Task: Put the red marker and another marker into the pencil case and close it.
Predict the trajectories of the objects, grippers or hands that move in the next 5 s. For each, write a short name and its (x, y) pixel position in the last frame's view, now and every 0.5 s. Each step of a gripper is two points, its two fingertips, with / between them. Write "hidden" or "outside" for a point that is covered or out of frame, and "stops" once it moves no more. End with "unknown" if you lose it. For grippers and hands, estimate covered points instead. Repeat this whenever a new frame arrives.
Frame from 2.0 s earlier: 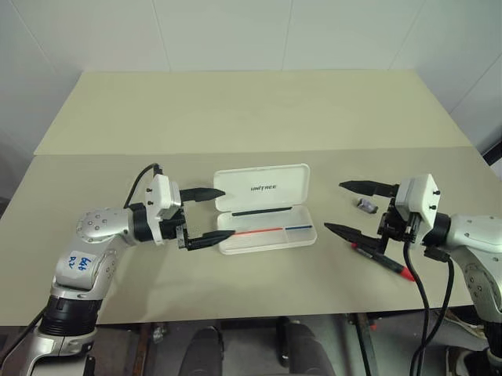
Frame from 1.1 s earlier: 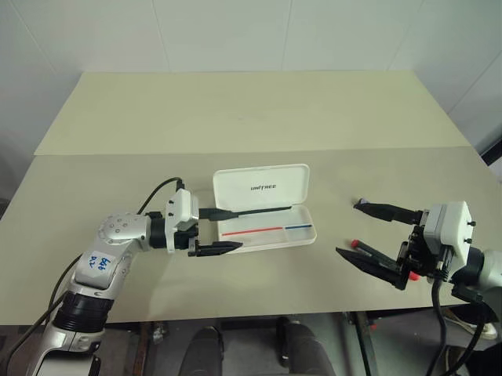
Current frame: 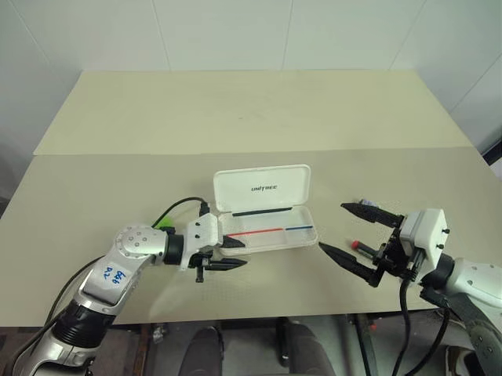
white pencil case: (265, 209) (262, 206) (268, 212) (271, 219) (273, 222) (273, 222) (270, 222) stops
black marker with red cap: (386, 262) (386, 262) (386, 262) (386, 262) (386, 262) (386, 262) (384, 258) (380, 256) (369, 250) (324, 238) (282, 237)
left gripper: (246, 246)/(247, 262) (242, 248)/(245, 262) (246, 251)/(247, 255) (246, 257)/(247, 262) (250, 259)/(251, 278) (238, 234)/(240, 276) (242, 228)/(241, 277) (241, 224)/(238, 273) (236, 224)/(234, 273) (216, 224)/(217, 271) (204, 224)/(207, 269)
right gripper: (340, 204)/(318, 243) (342, 196)/(318, 233) (336, 211)/(316, 252) (338, 210)/(319, 251) (333, 209)/(315, 251) (356, 224)/(337, 259) (391, 244)/(373, 273) (384, 248)/(373, 268) (371, 246)/(365, 255) (326, 232)/(323, 244) (282, 230)/(283, 243)

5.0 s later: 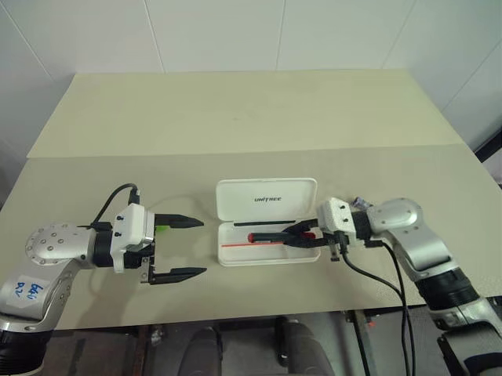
black marker with red cap: (282, 237) (268, 231) (265, 235) (265, 236) (265, 237) (264, 237) stops
green highlighter: (138, 234) (138, 234) hidden hidden hidden (134, 235) (132, 236) (134, 236) (154, 237) (189, 236) (228, 241)
left gripper: (204, 224)/(207, 269) (206, 224)/(210, 270) (213, 223)/(216, 268) (183, 221)/(191, 262) (146, 220)/(160, 256) (119, 222)/(136, 252) (121, 226)/(133, 252) (127, 233)/(135, 250) (147, 235)/(153, 248) (182, 232)/(187, 248) (220, 234)/(224, 251)
right gripper: (282, 230)/(283, 243) (269, 225)/(270, 237) (259, 215)/(261, 233) (279, 213)/(279, 240) (300, 207)/(297, 244) (313, 201)/(307, 245) (315, 198)/(305, 242) (316, 196)/(304, 239) (317, 196)/(305, 239) (321, 204)/(308, 246) (332, 216)/(316, 257)

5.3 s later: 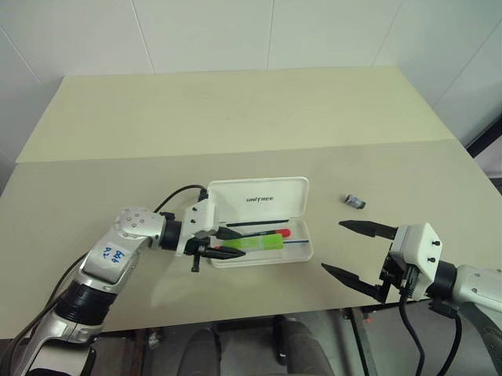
green highlighter: (251, 244) (248, 247) (247, 252) (247, 253) (247, 253) (247, 253) (244, 252) stops
small purple-grey eraser: (355, 202) (355, 202) (355, 202) (355, 202) (355, 202) (354, 203) (349, 207) (338, 214) (293, 230) (294, 243) (293, 245)
left gripper: (243, 236)/(246, 253) (240, 239)/(243, 256) (240, 233)/(242, 267) (241, 225)/(244, 263) (242, 216)/(246, 255) (242, 210)/(247, 250) (240, 212)/(246, 253) (236, 218)/(241, 259) (231, 224)/(235, 267) (227, 225)/(232, 267) (222, 223)/(228, 265)
right gripper: (339, 222)/(321, 263) (336, 221)/(318, 262) (331, 219)/(314, 260) (339, 210)/(322, 244) (351, 198)/(334, 225) (358, 196)/(343, 215) (351, 202)/(343, 216) (340, 211)/(336, 221) (295, 225)/(293, 236) (296, 237)/(295, 248) (303, 231)/(302, 253)

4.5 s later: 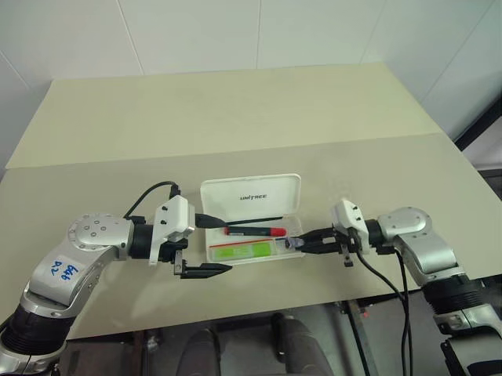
white pencil case: (253, 220) (253, 220) (253, 220) (253, 220) (255, 221) (257, 222) (259, 224) (261, 236) (262, 243) stops
left gripper: (227, 225)/(232, 267) (222, 223)/(228, 265) (216, 221)/(224, 263) (208, 222)/(216, 261) (212, 212)/(217, 239) (215, 203)/(219, 218) (218, 195)/(219, 200) (228, 216)/(229, 220) (243, 235)/(244, 238) (248, 226)/(249, 229) (246, 206)/(246, 211)
right gripper: (296, 237)/(295, 248) (303, 231)/(302, 253) (309, 224)/(308, 258) (315, 219)/(315, 262) (316, 210)/(312, 252) (318, 201)/(310, 242) (318, 194)/(308, 234) (318, 194)/(306, 235) (322, 195)/(307, 235) (323, 194)/(306, 234) (320, 192)/(304, 230)

